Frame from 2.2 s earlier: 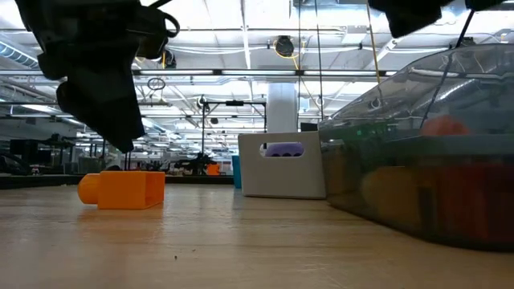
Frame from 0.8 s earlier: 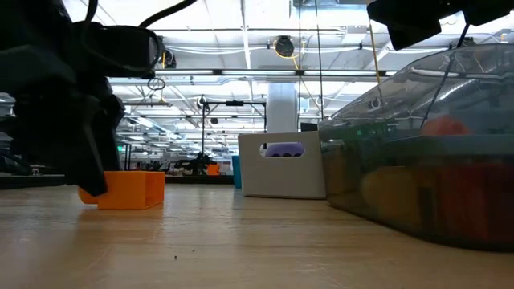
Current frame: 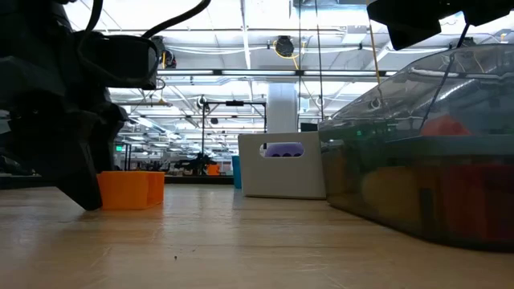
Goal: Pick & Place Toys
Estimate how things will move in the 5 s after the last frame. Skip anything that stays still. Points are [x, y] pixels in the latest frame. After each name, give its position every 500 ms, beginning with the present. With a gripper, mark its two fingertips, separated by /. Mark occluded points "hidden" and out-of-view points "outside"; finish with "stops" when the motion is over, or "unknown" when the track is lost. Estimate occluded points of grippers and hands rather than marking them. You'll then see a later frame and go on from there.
orange toy block: [122, 190] [129, 186] [173, 161] [244, 88] [270, 57] [297, 25] [310, 11] [314, 8] [327, 2] hidden hidden
robot's left gripper: [109, 204]/[93, 214] [110, 205]/[97, 212] [157, 186]/[150, 191] [240, 94]/[236, 88] [284, 18]/[280, 2] [294, 26]/[293, 13] [294, 29]/[293, 14] [296, 28]/[296, 10] [296, 36]/[297, 15] [292, 29]/[293, 8] [294, 39]/[299, 17]
robot's right gripper: outside/[372, 9] outside/[372, 9] outside/[370, 2] outside outside outside/[304, 14] [309, 7]/[302, 18] [304, 15]/[303, 16] outside outside [404, 26]/[403, 27]

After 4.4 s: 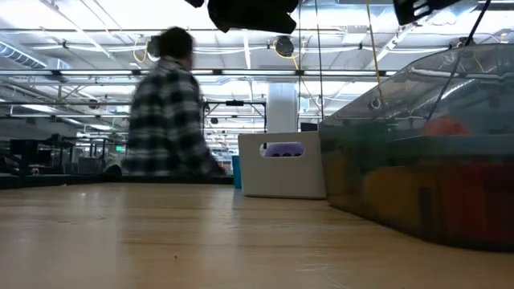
robot's left gripper: [292, 28]/[292, 6] [293, 36]/[298, 14] [293, 41]/[299, 19] [293, 41]/[299, 19] [293, 42]/[299, 20] [297, 58]/[306, 47] [307, 46]/[315, 35] [280, 88]/[285, 80] [277, 92]/[282, 85] stops
robot's right gripper: outside [398, 28]/[397, 29] [415, 23]/[400, 32] [423, 19]/[392, 36] outside/[382, 0] outside [340, 16]/[340, 23] [376, 101]/[380, 102] [377, 126]/[382, 128] [399, 146]/[408, 150] [398, 161]/[410, 168]

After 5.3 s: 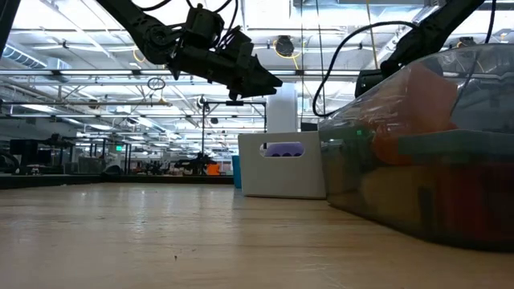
blue toy block: hidden hidden hidden hidden [353, 65] [381, 60] [425, 74] [469, 103] [486, 115] stops
robot's left gripper: [277, 91]/[282, 83] [278, 90]/[283, 83] [278, 91]/[283, 83] [278, 91]/[283, 84] [277, 93]/[282, 85] [278, 93]/[284, 83] [298, 73]/[301, 58] [308, 56]/[311, 37] [308, 56]/[311, 38] [301, 67]/[305, 56] [288, 79]/[293, 72]
robot's right gripper: [397, 169]/[407, 175] [400, 182]/[410, 185] [396, 186]/[405, 185] [381, 175]/[390, 175] [341, 92]/[345, 100] [378, 32]/[360, 59] [463, 71]/[412, 102] [469, 71]/[410, 103] [450, 82]/[411, 95] [418, 85]/[393, 90] [408, 83]/[386, 86]

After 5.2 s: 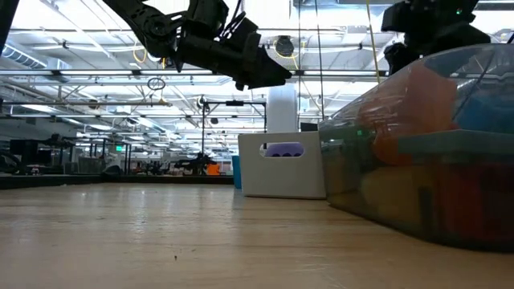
robot's right gripper: [407, 94]/[386, 93] [440, 109]/[408, 115] [452, 113]/[411, 117] [458, 120]/[410, 122] [487, 141]/[432, 144] [486, 152]/[431, 152] [485, 156]/[433, 156] [483, 160]/[431, 159] [498, 175]/[441, 177] [484, 175]/[439, 174] [445, 152]/[415, 151]

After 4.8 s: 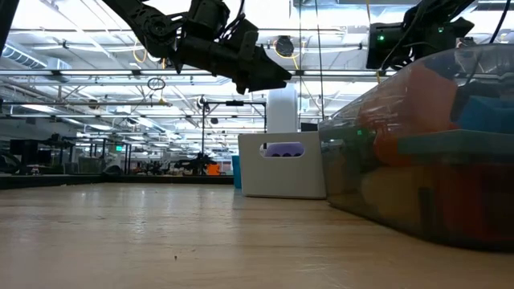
orange toy car: hidden hidden hidden hidden [357, 103] [339, 111] [317, 121] [296, 132] [295, 136] [294, 140] [294, 144]
robot's left gripper: [286, 84]/[291, 76] [287, 83]/[291, 75] [287, 83]/[291, 75] [287, 83]/[291, 75] [286, 83]/[291, 75] [274, 70]/[278, 62] [272, 74]/[276, 66] stops
robot's right gripper: [468, 166]/[432, 165] [431, 144]/[405, 142] [430, 141]/[412, 140] [418, 142]/[407, 140] [384, 106]/[377, 105] [337, 75]/[331, 77] [323, 100]/[315, 102] [326, 123]/[318, 124] [326, 121]/[315, 123] [345, 96]/[333, 94] [408, 113]/[394, 111]

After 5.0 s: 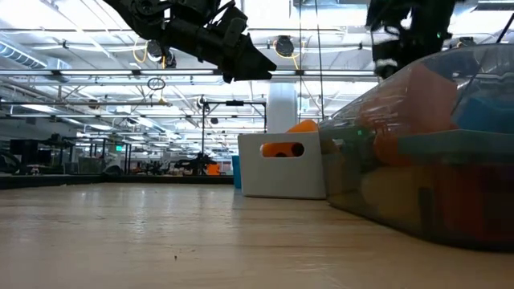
yellow toy block: hidden hidden hidden hidden hidden hidden hidden [398, 56] [408, 81] hidden hidden
robot's left gripper: [272, 76]/[276, 68] [272, 77]/[276, 69] [272, 77]/[275, 69] [272, 78]/[275, 71] [273, 77]/[276, 69] [273, 77]/[276, 69] [273, 77]/[276, 69] [273, 77]/[276, 69] [274, 76]/[277, 67] [277, 73]/[280, 62] [290, 46]/[289, 27]
robot's right gripper: [408, 113]/[394, 111] [453, 157]/[432, 156] [454, 171]/[431, 169] [455, 173]/[432, 172] [455, 184]/[435, 181] [435, 173]/[420, 170] [391, 120]/[379, 120] [396, 24]/[377, 38] [413, 69]/[391, 82] [429, 43]/[387, 73] outside/[399, 17]

